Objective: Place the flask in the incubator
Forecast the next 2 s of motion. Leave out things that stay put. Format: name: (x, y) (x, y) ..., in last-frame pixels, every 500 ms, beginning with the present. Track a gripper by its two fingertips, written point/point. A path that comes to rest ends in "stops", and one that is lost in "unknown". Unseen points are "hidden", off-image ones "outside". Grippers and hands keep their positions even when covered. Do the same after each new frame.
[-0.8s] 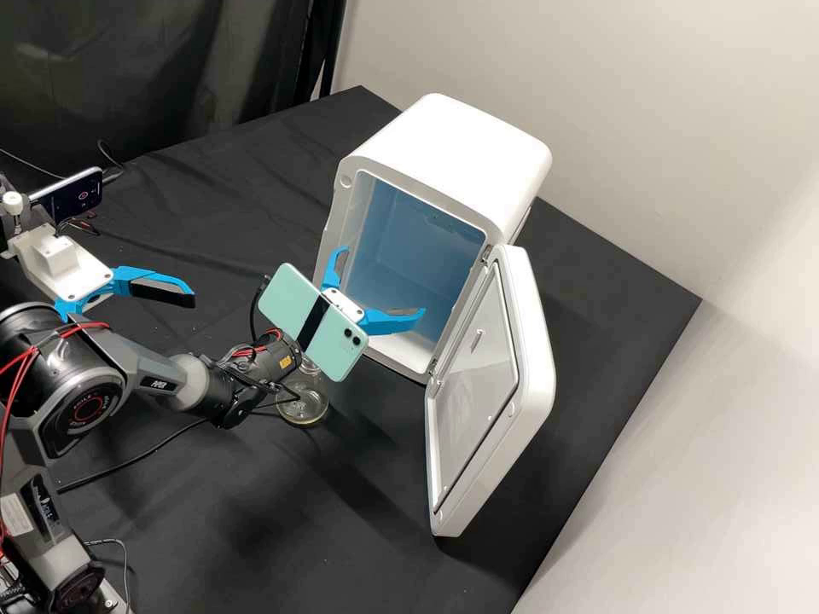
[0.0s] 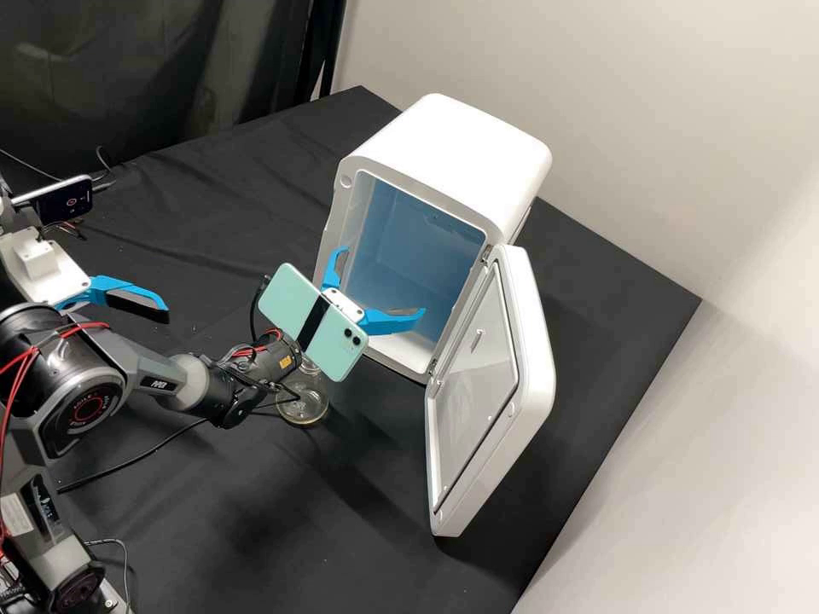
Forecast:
robot's left gripper: (37, 366)/(160, 307) (29, 368)/(146, 314) (66, 350)/(168, 294) (120, 343)/(202, 284) (137, 343)/(212, 284)

